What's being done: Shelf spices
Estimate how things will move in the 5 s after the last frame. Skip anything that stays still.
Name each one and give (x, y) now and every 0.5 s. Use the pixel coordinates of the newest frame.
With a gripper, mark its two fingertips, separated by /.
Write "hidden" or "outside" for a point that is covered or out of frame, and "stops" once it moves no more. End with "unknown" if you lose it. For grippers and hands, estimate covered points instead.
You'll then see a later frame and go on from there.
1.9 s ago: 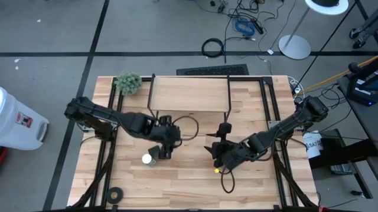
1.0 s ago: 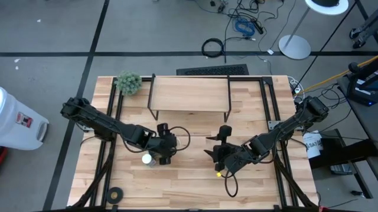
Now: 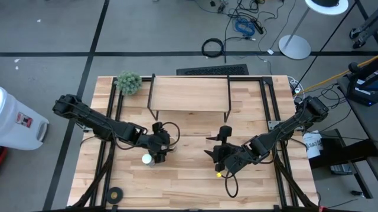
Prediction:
robot's left gripper: (171, 138)/(172, 149) (170, 141)/(171, 152) (170, 141)/(171, 154) (170, 141)/(172, 154) (173, 136)/(175, 150) (179, 143)/(182, 157) (176, 136)/(181, 150) (179, 142)/(181, 148) (182, 146)/(183, 146) (183, 145)/(183, 146) (183, 143)/(183, 143)
robot's right gripper: (205, 149)/(207, 138) (205, 149)/(207, 138) (205, 149)/(207, 138) (206, 149)/(207, 138) (206, 150)/(208, 139) (208, 155)/(209, 144) (212, 162)/(214, 150) (216, 161)/(217, 156) (219, 153)/(219, 153) (226, 154)/(226, 154) (234, 155)/(234, 155)

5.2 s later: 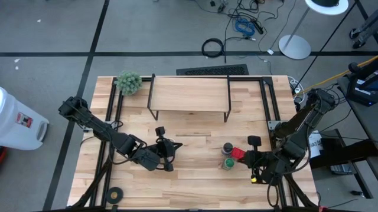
robot's right gripper: (238, 160)/(238, 160) (244, 162)/(244, 162) (246, 159)/(246, 159) (244, 163)/(246, 157) (243, 165)/(248, 152) (242, 161)/(247, 148) (240, 158)/(244, 145) (241, 160)/(245, 147) (241, 159)/(245, 147) (238, 160)/(242, 147) (237, 161)/(240, 150)

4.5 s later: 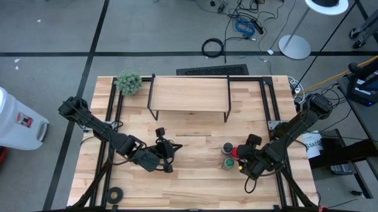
red-capped spice jar: (237, 155) (237, 155) (236, 155) (236, 155) (239, 153) (241, 151) (241, 150) (237, 147) (231, 145) (226, 143) (220, 141)
robot's left gripper: (182, 145)/(182, 146) (182, 145)/(182, 146) (182, 145)/(182, 146) (182, 145)/(182, 146) (182, 145)/(182, 146) (183, 144)/(183, 145) (187, 144)/(189, 152) (194, 137)/(197, 150) (199, 144)/(200, 157) (203, 131)/(205, 149) (205, 129)/(206, 147)
robot's right gripper: (238, 160)/(242, 147) (237, 161)/(240, 150) (238, 162)/(240, 154) (239, 161)/(241, 153) (242, 159)/(245, 151) (245, 156)/(247, 148) (245, 155)/(246, 147) (240, 152)/(241, 143) (233, 150)/(233, 140) (228, 150)/(228, 140) (224, 147)/(223, 137)

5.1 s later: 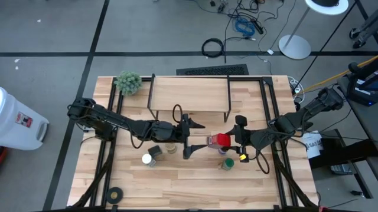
red-capped spice jar: (219, 141) (215, 140) (212, 141) stops
robot's left gripper: (205, 128)/(207, 146) (208, 129)/(209, 147) (209, 131)/(210, 149) (208, 131)/(208, 149) (209, 131)/(208, 149) (208, 131)/(208, 147) (211, 132)/(211, 147) (211, 132)/(211, 147) (211, 134)/(210, 145) stops
robot's right gripper: (223, 146)/(223, 136) (219, 144)/(219, 134) (216, 146)/(216, 136) (214, 149)/(214, 139) (214, 147)/(213, 138) (213, 147)/(212, 138) (213, 148)/(212, 138) (213, 148)/(212, 138) (213, 147)/(212, 137) (213, 147)/(213, 137) (212, 149)/(212, 134)

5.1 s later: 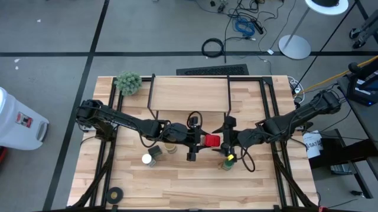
red-capped spice jar: (210, 141) (209, 141) (197, 133) (180, 108) (174, 98) (168, 88) (168, 91) (167, 92) (164, 92) stops
robot's left gripper: (211, 135)/(210, 145) (210, 136)/(209, 146) (197, 127)/(196, 138) (178, 102)/(180, 113) (174, 89)/(176, 98) (167, 82)/(168, 91) (168, 91)/(168, 99) (165, 87)/(166, 95) (162, 86)/(164, 94) (164, 88)/(165, 96) (162, 86)/(163, 94)
robot's right gripper: (213, 149)/(212, 134) (221, 139)/(223, 123) (225, 148)/(227, 131) (223, 162)/(224, 145) (224, 164)/(224, 147) (225, 164)/(225, 147) (226, 167)/(227, 150) stops

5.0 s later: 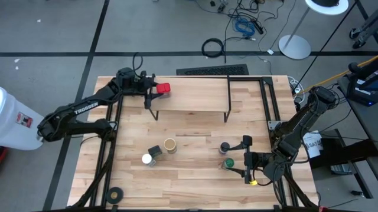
robot's left gripper: (162, 86)/(163, 94) (162, 86)/(163, 95) (161, 87)/(162, 95) (161, 88)/(162, 96) (161, 89)/(161, 98) (158, 85)/(159, 94) (154, 87)/(156, 96) (154, 86)/(155, 95) (157, 87)/(162, 99) (158, 87)/(166, 99) (158, 87)/(166, 100)

